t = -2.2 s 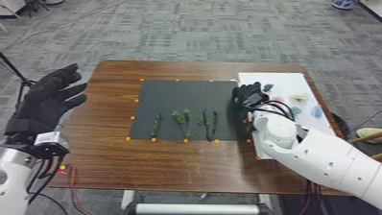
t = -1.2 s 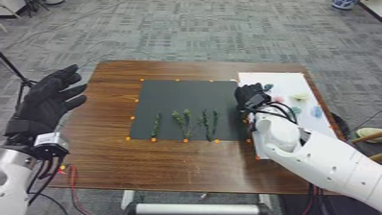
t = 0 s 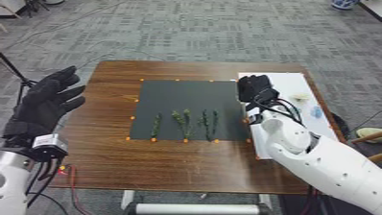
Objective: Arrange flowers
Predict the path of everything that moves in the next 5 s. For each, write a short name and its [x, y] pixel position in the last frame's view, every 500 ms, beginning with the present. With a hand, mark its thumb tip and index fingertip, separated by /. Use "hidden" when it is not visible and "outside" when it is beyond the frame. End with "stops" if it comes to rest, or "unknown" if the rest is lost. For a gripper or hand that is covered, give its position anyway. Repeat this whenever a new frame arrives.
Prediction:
white flower: hidden [248, 115] [249, 115] [247, 117] hidden hidden [249, 126] [249, 126] [249, 124] hidden hidden
right robot hand: [242, 99]/[241, 90] [251, 116]/[249, 100] [252, 120]/[249, 106] [247, 122]/[246, 110] [246, 121]/[245, 112] [233, 106]/[231, 95] [231, 95]/[226, 83] [243, 127]/[238, 111] [247, 131]/[241, 117] [247, 128]/[243, 118] [251, 126]/[248, 117]

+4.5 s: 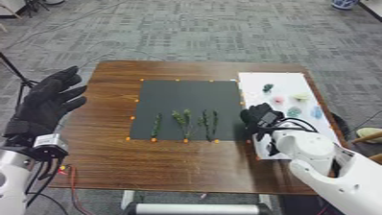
white flower: hidden hidden [258, 130] [258, 130] [258, 130] [258, 130] [254, 131] [250, 130] [232, 116] [182, 97] [141, 107]
left robot hand: [59, 82]/[77, 68] [59, 83]/[77, 69] [58, 83]/[76, 69] [58, 84]/[75, 69] [59, 84]/[76, 69] [60, 84]/[77, 69] [59, 84]/[77, 69] [59, 83]/[76, 69] [61, 77]/[79, 63] [68, 62]/[85, 48] [73, 53]/[89, 39]
right robot hand: [247, 128]/[243, 118] [251, 126]/[248, 117] [259, 107]/[255, 97] [260, 113]/[253, 93] [264, 137]/[255, 119] [258, 138]/[252, 122] [253, 138]/[250, 126] [249, 136]/[247, 125] [233, 121]/[230, 111] [184, 103]/[180, 91] [144, 114]/[135, 100]

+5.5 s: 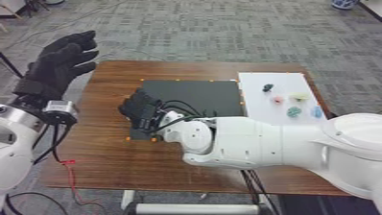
white flower: [133, 117] [135, 122] [137, 127] stops
mint green flower: [294, 112] [294, 112] [294, 112] [294, 112] [294, 112] [295, 111] [299, 110] [303, 109] [306, 108] hidden hidden
left robot hand: [78, 47]/[94, 33] [79, 45]/[95, 31] [81, 44]/[96, 29] [74, 54]/[90, 40] [67, 65]/[84, 51] [62, 73]/[79, 60] stops
right robot hand: [133, 121]/[122, 111] [134, 124]/[123, 114] [135, 127]/[124, 118] [187, 116]/[182, 105] [238, 105]/[240, 93] [281, 98]/[288, 85] [288, 104]/[295, 91] [295, 111]/[301, 98] [299, 116]/[305, 104] [295, 117]/[299, 106] [272, 110]/[273, 99]

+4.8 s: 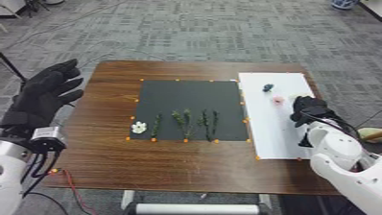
mint green flower: hidden [239, 96] [174, 91] hidden hidden hidden [154, 110] stops
left robot hand: [60, 75]/[76, 62] [63, 71]/[79, 59] [72, 61]/[88, 48] [79, 59]/[94, 46] [83, 58]/[99, 45] [87, 57]/[103, 44] [90, 56]/[106, 43] [90, 56]/[106, 43] [90, 56]/[106, 44] [90, 56]/[106, 44] [78, 63]/[95, 50]
right robot hand: [292, 117]/[295, 107] [241, 99]/[240, 88] [175, 94]/[171, 82] [159, 100]/[154, 89] [156, 103]/[151, 92] [154, 106]/[148, 95] [153, 108]/[147, 97] [154, 108]/[148, 96] [154, 107]/[149, 95] [153, 107]/[149, 94] [168, 88]/[170, 69]

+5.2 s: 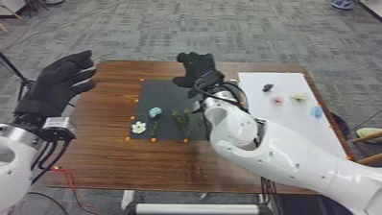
light blue flower: [316, 112] hidden [316, 112] hidden hidden hidden hidden [221, 92] [191, 101] [185, 106] [182, 108]
left robot hand: [74, 65]/[91, 53] [67, 75]/[85, 63] [71, 78]/[88, 64] [68, 76]/[86, 63] [66, 75]/[84, 62] [64, 74]/[82, 61] [65, 69]/[83, 57] [68, 61]/[86, 48] [72, 57]/[89, 44] [75, 57]/[93, 45] [76, 57]/[93, 45]
right robot hand: [174, 81]/[178, 59] [282, 98]/[294, 81] [305, 118]/[319, 103] [306, 115]/[317, 102] [308, 112]/[315, 100] [305, 108]/[310, 97] [273, 99]/[276, 89] [221, 96]/[220, 84] [191, 105]/[187, 93] [186, 109]/[181, 97] [183, 110]/[177, 97]

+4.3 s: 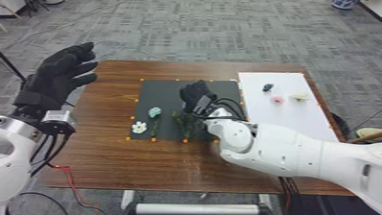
left robot hand: [75, 57]/[93, 45] [76, 57]/[93, 45] [76, 57]/[93, 45] [70, 62]/[88, 50] [65, 67]/[83, 54] [66, 69]/[83, 57] [65, 69]/[83, 57] [63, 67]/[81, 55] [59, 76]/[76, 64] [51, 86]/[69, 74] [50, 86]/[67, 74]
right robot hand: [187, 109]/[182, 97] [184, 109]/[178, 97] [181, 110]/[175, 97] [221, 99]/[221, 82] [261, 87]/[267, 67] [273, 100]/[277, 84] [273, 103]/[275, 92] [239, 88]/[238, 78] [202, 102]/[198, 91] [192, 107]/[186, 95] [190, 107]/[184, 94]

